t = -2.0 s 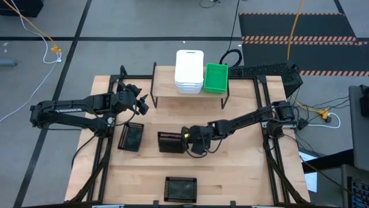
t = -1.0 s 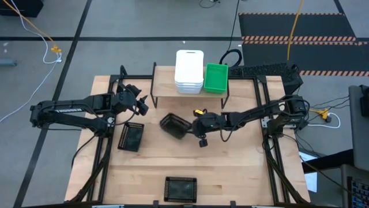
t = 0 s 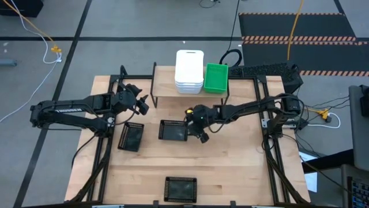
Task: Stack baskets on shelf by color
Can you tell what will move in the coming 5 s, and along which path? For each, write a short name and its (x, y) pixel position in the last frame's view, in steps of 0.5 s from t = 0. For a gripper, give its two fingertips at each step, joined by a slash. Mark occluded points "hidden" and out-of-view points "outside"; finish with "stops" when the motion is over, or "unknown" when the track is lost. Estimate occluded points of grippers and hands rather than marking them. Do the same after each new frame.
black plastic basket: (173, 131) (173, 130) (174, 129) (176, 132) (175, 139) (171, 148) (162, 154) (160, 155) (161, 155) (162, 152) (160, 135)
robot's right gripper: (186, 135)/(182, 126) (187, 133)/(184, 128) (185, 132)/(185, 131) (184, 134)/(184, 134) (191, 140)/(191, 139) (187, 149)/(183, 143) (183, 147)/(180, 142) (175, 149)/(171, 146) (176, 150)/(172, 148) (173, 151)/(171, 150) (173, 147)/(173, 147)

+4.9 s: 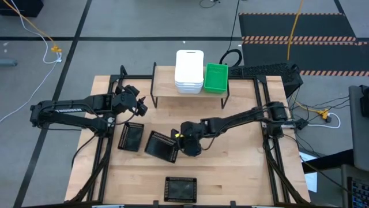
black plastic basket: (162, 147) (154, 88) (153, 73) (160, 77) (161, 76) (163, 76) stops
robot's left gripper: (140, 92)/(145, 97) (126, 83)/(133, 86) (126, 83)/(133, 87) (127, 84)/(133, 88) (126, 86)/(132, 90) (125, 87)/(132, 90) stops
robot's right gripper: (174, 149)/(174, 149) (163, 103)/(163, 103) (157, 88)/(157, 88) (164, 91)/(164, 91) (167, 96)/(167, 95) (167, 90)/(167, 88) (168, 90)/(167, 86) (165, 93)/(164, 86) (164, 112)/(163, 108) (164, 98)/(164, 98) (163, 91)/(163, 91)

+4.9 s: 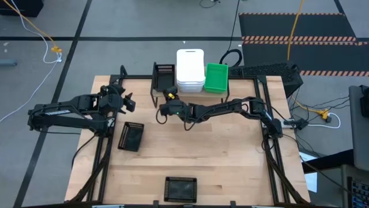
black plastic basket: (180, 190) (180, 190) (180, 190) (180, 190) (180, 190) (181, 189) (181, 187) (175, 177) (160, 154) (163, 50) (161, 58)
robot's left gripper: (126, 89)/(132, 93) (126, 89)/(132, 93) (125, 87)/(132, 91) (149, 88)/(154, 95) (159, 90)/(164, 97) (157, 102)/(160, 109) (147, 111)/(151, 117) (147, 112)/(151, 119) (140, 103)/(145, 109) (118, 83)/(125, 87) (114, 80)/(122, 84)
robot's right gripper: (164, 92)/(164, 92) (164, 86)/(164, 86) (161, 91)/(161, 91) (194, 108)/(194, 108) (203, 161)/(202, 160) (199, 174)/(193, 168) (198, 186)/(191, 182) (192, 181)/(190, 180) (175, 160)/(175, 160) (167, 68)/(167, 68) (165, 64)/(165, 64)

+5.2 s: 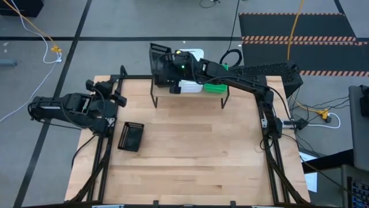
black plastic basket: (161, 61) (163, 64) (164, 68) (164, 72) (164, 73) stops
robot's left gripper: (114, 79)/(122, 84) (114, 80)/(122, 84) (114, 80)/(122, 84) (115, 81)/(123, 85) (144, 92)/(149, 99) (162, 85)/(165, 93) (165, 79)/(167, 86) (166, 81)/(167, 85) (165, 84)/(165, 85) (163, 85)/(163, 86) (162, 83)/(163, 88)
robot's right gripper: (166, 71)/(166, 71) (166, 77)/(166, 77) (166, 80)/(166, 78) (163, 82)/(163, 78) (194, 106)/(194, 106) (209, 124)/(209, 123) (215, 125)/(215, 124) (215, 124)/(215, 124) (215, 121)/(215, 121) stops

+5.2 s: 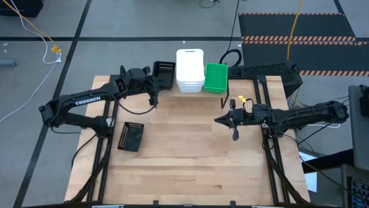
black plastic basket: (131, 137) (131, 137) (131, 137) (131, 136) (131, 134) (137, 133) (145, 128) (149, 127) stops
robot's left gripper: (163, 81)/(165, 88) (150, 78)/(154, 86) (142, 98)/(144, 101) (139, 96)/(142, 99) (139, 95)/(142, 98) (139, 93)/(142, 96) (139, 94)/(141, 97) stops
robot's right gripper: (215, 120)/(215, 120) (189, 127)/(189, 123) (157, 138)/(156, 134) (136, 151)/(135, 146) (137, 154)/(135, 149) (141, 149)/(139, 145) (150, 145)/(150, 145) (162, 139)/(162, 139) (180, 125)/(179, 122) (181, 127)/(179, 125) (174, 126)/(172, 126)

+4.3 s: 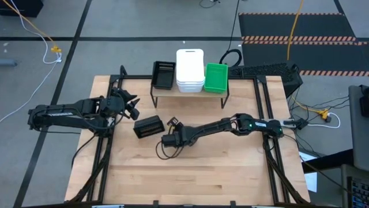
black plastic basket: (149, 127) (149, 127) (149, 127) (149, 126) (148, 118) (161, 115) (156, 120) (151, 125) (153, 124) (154, 124) (152, 121)
robot's right gripper: (182, 129)/(180, 127) (180, 125)/(178, 124) (167, 128)/(164, 128) (164, 121)/(162, 121) (161, 114)/(159, 114) (167, 122)/(167, 122) (169, 146)/(169, 146) (168, 138)/(165, 134) (164, 127)/(161, 123) (163, 130)/(162, 129) (161, 130)/(161, 130)

